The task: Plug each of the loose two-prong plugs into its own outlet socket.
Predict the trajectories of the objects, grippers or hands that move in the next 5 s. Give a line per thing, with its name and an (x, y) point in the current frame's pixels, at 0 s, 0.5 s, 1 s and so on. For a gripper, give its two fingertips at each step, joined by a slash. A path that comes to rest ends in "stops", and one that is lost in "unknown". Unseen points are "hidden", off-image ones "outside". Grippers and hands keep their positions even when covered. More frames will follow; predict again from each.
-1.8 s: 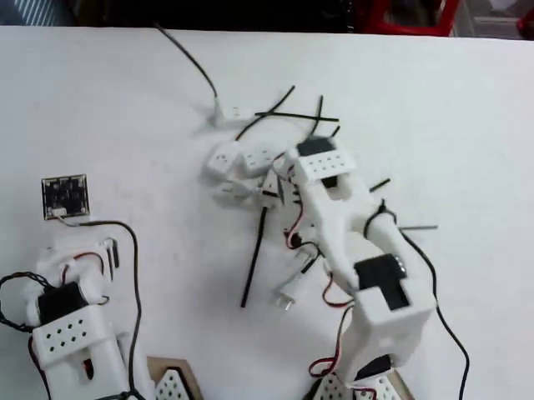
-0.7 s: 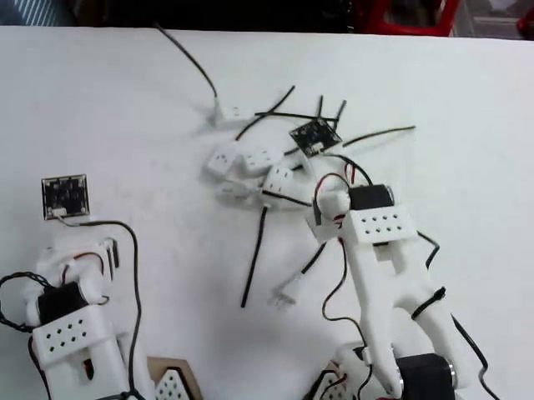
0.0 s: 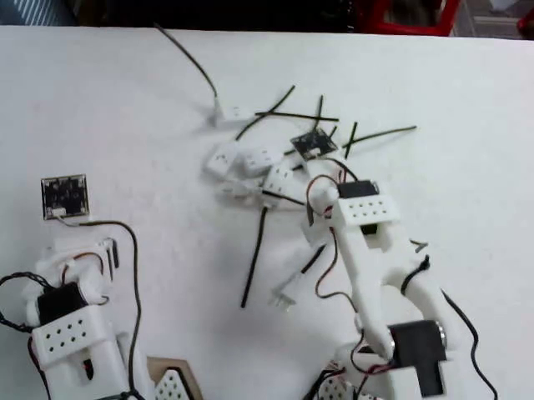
white two-prong plug with black cord: (319, 235) hidden hidden (324, 242) (325, 252) (322, 256) (321, 251) (319, 246) (318, 242) (272, 223) (230, 216)
white two-prong plug with black cord: (290, 288) (290, 290) (290, 288) (288, 302) (289, 313) stops
left gripper: (115, 243)/(107, 243) (115, 243)/(107, 243) (115, 243)/(107, 243) (115, 243)/(107, 243) (118, 243)/(109, 243) (118, 243)/(109, 243) (118, 243)/(109, 243) (118, 243)/(109, 243) (118, 243)/(109, 243) (131, 225)/(124, 223) (150, 181)/(144, 179)
right gripper: (314, 233)/(330, 228) (317, 235)/(335, 233) (315, 225)/(335, 223) (315, 235)/(335, 233) (318, 245)/(335, 243) (316, 248)/(332, 246) (314, 244)/(330, 243) (312, 241)/(328, 239) (310, 238)/(326, 236) (264, 220)/(279, 214) (222, 220)/(239, 211)

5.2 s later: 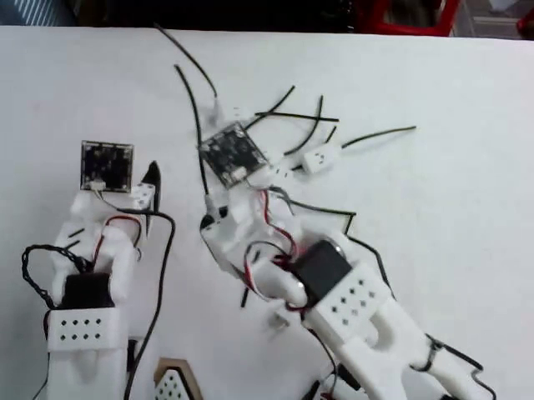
white two-prong plug with black cord: (214, 213) (222, 231) (241, 211) (260, 190) (276, 174) (288, 164) (295, 160) stops
white outlet socket with black cord: hidden (223, 158) (223, 158) (223, 158) (223, 158) (223, 158) (222, 158) (219, 151) (211, 138) (205, 152) (208, 192)
left gripper: (158, 163)/(153, 162) (208, 167)/(204, 165) (208, 167)/(204, 165) (208, 167)/(205, 164) (211, 168)/(206, 165) (221, 169)/(209, 162) (232, 168)/(213, 153) (228, 165)/(211, 145) (219, 154)/(205, 132) (212, 170)/(198, 146) (215, 209)/(201, 185)
right gripper: (205, 220)/(224, 209) (212, 236)/(230, 223) (230, 214)/(249, 205) (247, 193)/(268, 188) (265, 175)/(285, 173) (279, 163)/(299, 164) (285, 157)/(305, 161) stops

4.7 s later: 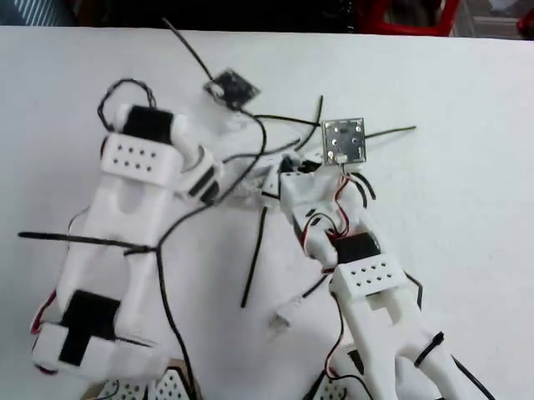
white two-prong plug with black cord: (295, 160) (295, 160) (295, 160) (295, 160) (295, 160) (295, 160) (295, 160) (295, 160) (282, 167) (262, 179) (249, 187)
white outlet socket with black cord: (204, 173) (210, 204) (215, 229) (214, 225) (204, 209) (202, 206) (205, 200) (214, 200) (216, 206) (214, 212) (215, 215)
left gripper: (212, 191)/(198, 167) (217, 221)/(202, 197) (222, 246)/(207, 222) (220, 244)/(205, 219) (200, 227)/(191, 200) (197, 228)/(187, 195) (196, 221)/(187, 191) (205, 222)/(197, 195) (196, 226)/(183, 203) (173, 226)/(151, 212) (157, 229)/(130, 221)
right gripper: (285, 157)/(305, 161) (285, 157)/(305, 161) (285, 157)/(305, 161) (285, 157)/(305, 161) (285, 157)/(305, 161) (285, 157)/(305, 161) (285, 157)/(305, 161) (285, 157)/(305, 161) (272, 167)/(291, 168) (251, 182)/(269, 180) (232, 198)/(250, 192)

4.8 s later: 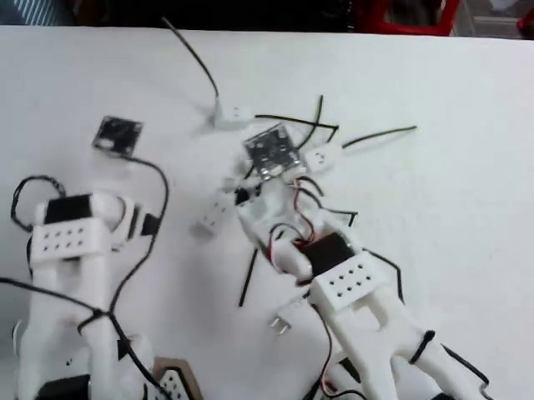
white two-prong plug with black cord: (249, 187) hidden hidden hidden hidden hidden hidden (181, 146) (190, 145) (189, 152) (189, 152)
white outlet socket with black cord: (213, 216) (217, 214) (222, 212) (222, 212) (222, 212) (222, 212) hidden (191, 127) (212, 135) (200, 148) (200, 148)
left gripper: (159, 227)/(132, 217) (154, 233)/(127, 227) (150, 240)/(122, 237) stops
right gripper: (238, 192)/(256, 187) (224, 209)/(240, 200) (211, 226)/(225, 212) (209, 227)/(222, 214) (208, 228)/(221, 215) (208, 228)/(221, 215) (213, 200)/(226, 187) (174, 152)/(189, 140) (180, 151)/(199, 138) (249, 162)/(274, 151) (310, 208)/(333, 205)

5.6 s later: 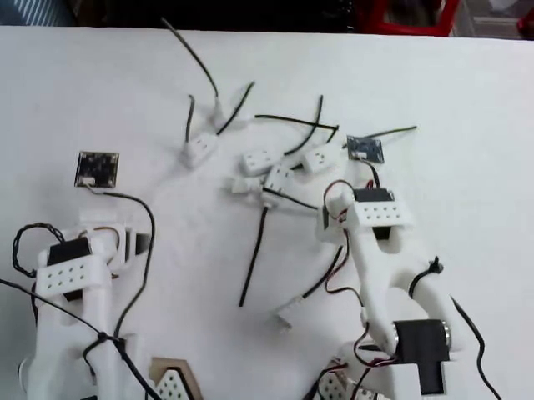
white two-prong plug with black cord: (289, 312) (293, 293) (299, 264) (304, 226) (304, 226) (304, 226) hidden hidden (325, 235) (321, 238) (318, 241)
right gripper: (324, 232)/(344, 231) (322, 215)/(340, 212) (324, 179)/(340, 177) (322, 149)/(338, 147) (307, 193)/(328, 190) (301, 218)/(322, 214) (287, 233)/(307, 227) (300, 236)/(321, 232) (313, 237)/(334, 234) (309, 239)/(331, 234) (306, 241)/(328, 235)

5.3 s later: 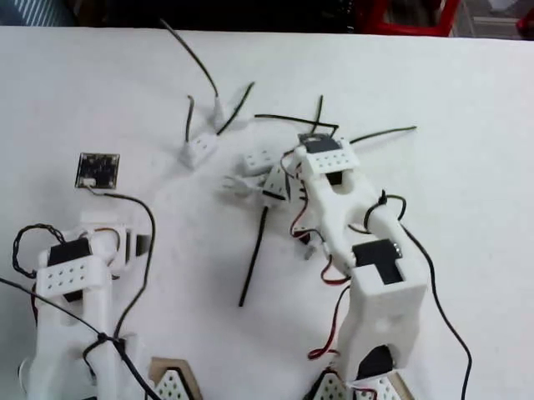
white two-prong plug with black cord: (315, 243) (316, 245) (317, 249) (315, 248) (315, 248) (315, 233) (273, 223) (233, 217) (237, 223) (245, 226) (252, 228)
left gripper: (151, 243)/(123, 241) (151, 243)/(123, 241) (151, 243)/(123, 241) (151, 243)/(123, 241) (151, 243)/(123, 241) (151, 243)/(123, 241) (151, 243)/(123, 241) (172, 217)/(143, 210) (205, 207)/(176, 196) (216, 202)/(188, 190) (224, 198)/(197, 185)
right gripper: (305, 242)/(326, 235) (307, 245)/(327, 238) (308, 251)/(326, 242) (307, 248)/(324, 242) (306, 249)/(323, 244) (307, 230)/(325, 227) (264, 224)/(280, 217) (223, 227)/(241, 217) (228, 230)/(247, 222) (236, 231)/(255, 223) (243, 232)/(261, 224)

